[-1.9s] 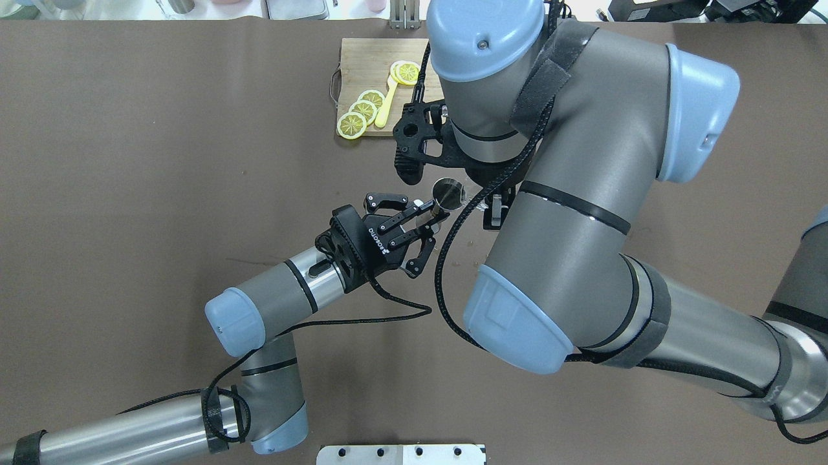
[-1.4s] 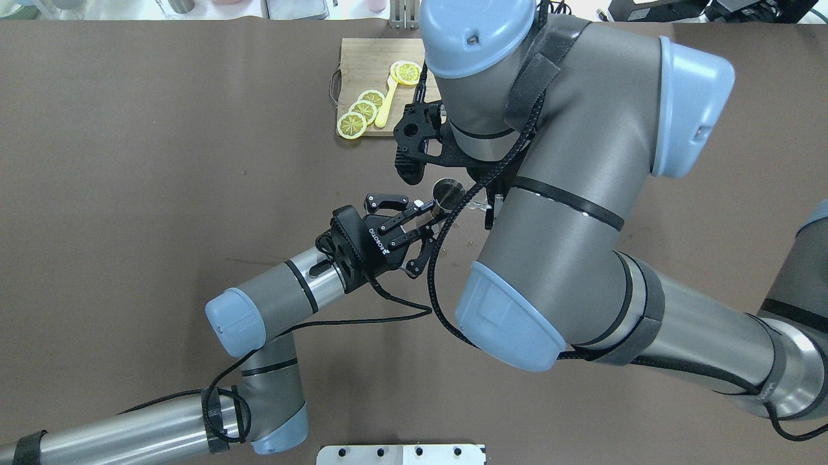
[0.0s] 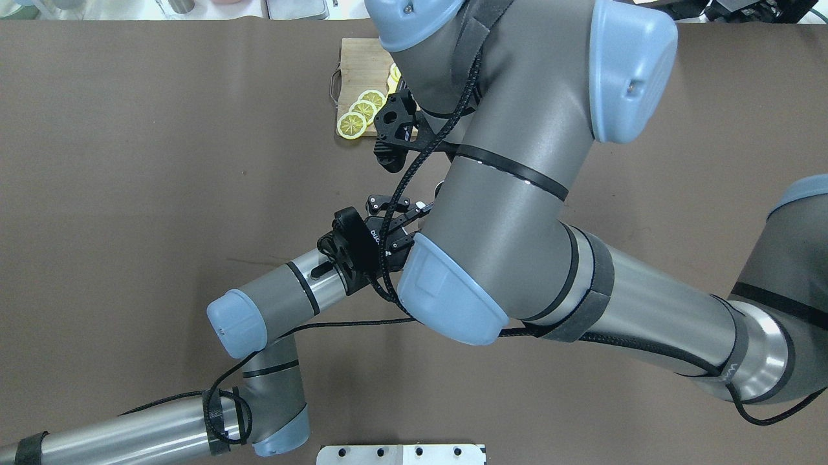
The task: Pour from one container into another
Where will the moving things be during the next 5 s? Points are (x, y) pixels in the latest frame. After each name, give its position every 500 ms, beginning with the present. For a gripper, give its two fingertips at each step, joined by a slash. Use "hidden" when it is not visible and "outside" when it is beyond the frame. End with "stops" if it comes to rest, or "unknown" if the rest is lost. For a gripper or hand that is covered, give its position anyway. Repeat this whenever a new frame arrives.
steel jigger: (444, 201) hidden hidden hidden hidden hidden (445, 203) (429, 176) (411, 147) (377, 101) (331, 62)
small clear glass measuring cup: hidden hidden hidden hidden hidden hidden (471, 156) (510, 140) (552, 121) (589, 96) (590, 87)
robot's left gripper: (444, 204)/(451, 215) (444, 204)/(451, 215) (444, 204)/(451, 215) (443, 204)/(451, 215) (443, 204)/(451, 215) (443, 204)/(451, 215) (443, 204)/(451, 215) (436, 196)/(444, 207) (406, 150)/(415, 160) (370, 102)/(380, 111) (326, 63)/(337, 72)
robot's right gripper: (503, 218)/(507, 186) (498, 215)/(502, 183) (498, 212)/(502, 181) (495, 210)/(499, 179) (493, 208)/(498, 176) (491, 201)/(496, 168) (504, 192)/(510, 158) (533, 176)/(537, 142) (558, 157)/(562, 126) (583, 129)/(585, 100) (580, 116)/(583, 90)

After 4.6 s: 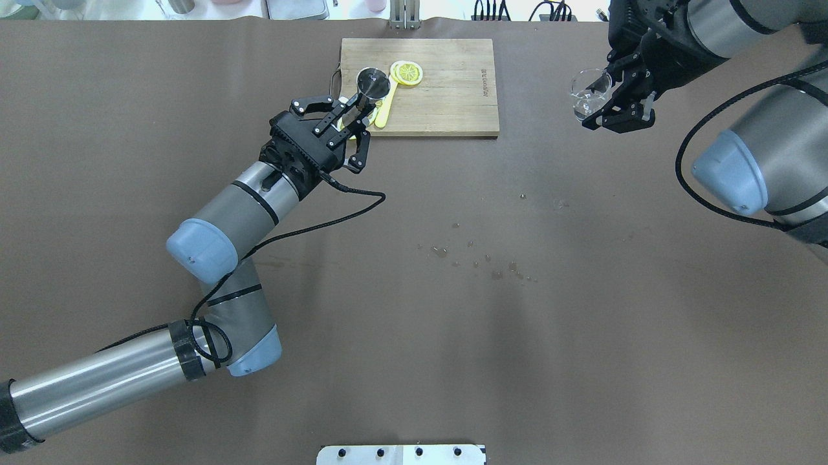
steel jigger: (373, 96) (326, 58) (304, 44) (289, 34) (268, 19) (263, 49) (246, 81) (237, 109) (249, 144) (262, 153) (269, 154)
small clear glass measuring cup: (593, 93) (590, 86) (596, 94) (608, 110) (644, 152) (649, 166) (635, 172) (618, 182) (608, 189) stops
robot's left gripper: (365, 96)/(375, 105) (321, 60)/(331, 69) (299, 50)/(311, 58) (278, 37)/(291, 43) (263, 27)/(276, 31) (258, 57)/(272, 60) (242, 90)/(255, 88) (234, 113)/(246, 110) (247, 148)/(258, 145) (262, 157)/(273, 155) (265, 154)/(276, 152)
robot's right gripper: (584, 127)/(586, 99) (579, 114)/(582, 89) (574, 118)/(581, 98) (600, 145)/(605, 127) (627, 171)/(630, 151) (634, 181)/(635, 159) (622, 189)/(622, 168) (605, 196)/(605, 175) (597, 203)/(597, 182) (595, 206)/(595, 186) (597, 210)/(596, 182)

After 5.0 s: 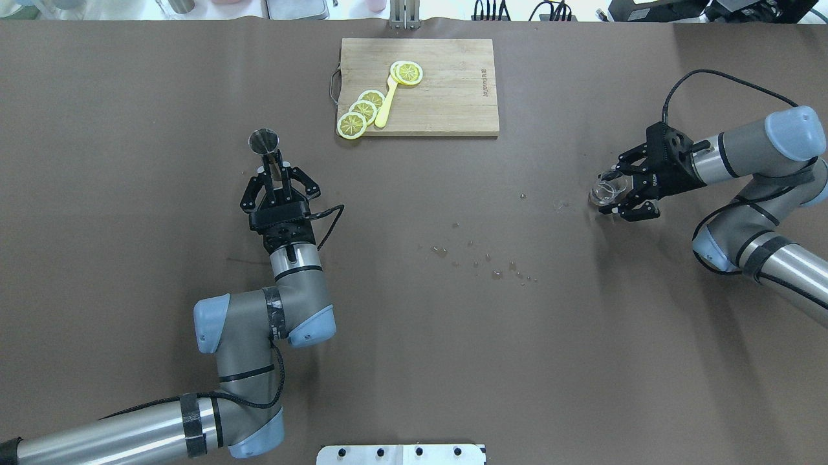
steel jigger: (269, 154) (271, 154) (273, 157) (276, 161) (279, 165) (284, 170) (285, 172) (285, 174) (283, 174) stops
robot's left gripper: (265, 154)/(276, 152) (267, 153)/(278, 151) (270, 156)/(281, 153) (274, 161)/(285, 159) (276, 165)/(287, 163) (278, 168)/(289, 166) (279, 169)/(290, 167) (273, 171)/(294, 167) (271, 170)/(293, 167) stops
robot's right gripper: (597, 210)/(596, 183) (599, 212)/(599, 173) (597, 204)/(597, 166) (602, 194)/(603, 157) (611, 182)/(613, 146) (613, 156)/(622, 126) (633, 134)/(653, 113) (684, 117)/(717, 99) (750, 102)/(795, 88) (800, 118)/outside outside

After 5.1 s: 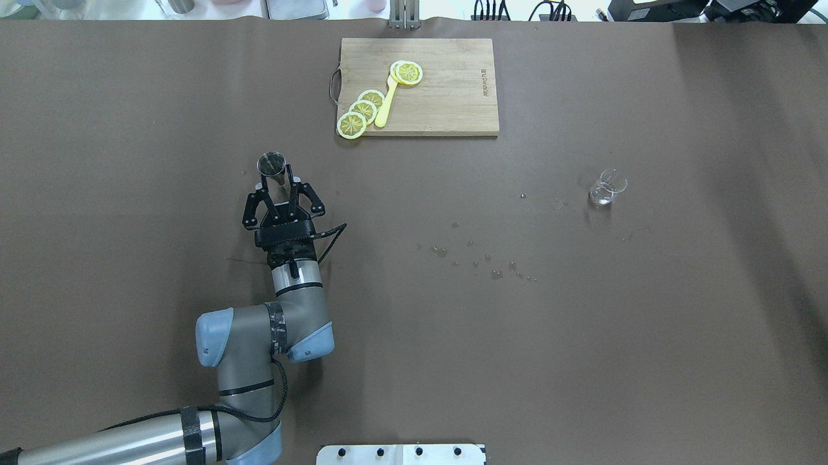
robot's left gripper: (264, 170)/(287, 167) (253, 177)/(302, 169) (253, 174)/(303, 165) (246, 169)/(297, 159) (230, 159)/(284, 146) (201, 133)/(258, 119) (182, 101)/(243, 91) (163, 57)/(226, 68) (138, 33)/(193, 64) (78, 70)/(127, 93) (7, 118)/(56, 126)

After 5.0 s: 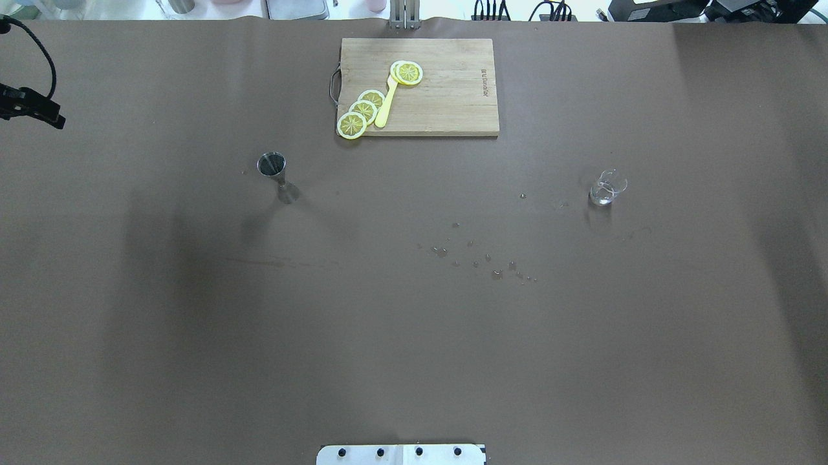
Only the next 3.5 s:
robot's left gripper: (11, 116)/(60, 125) outside outside outside outside outside stops

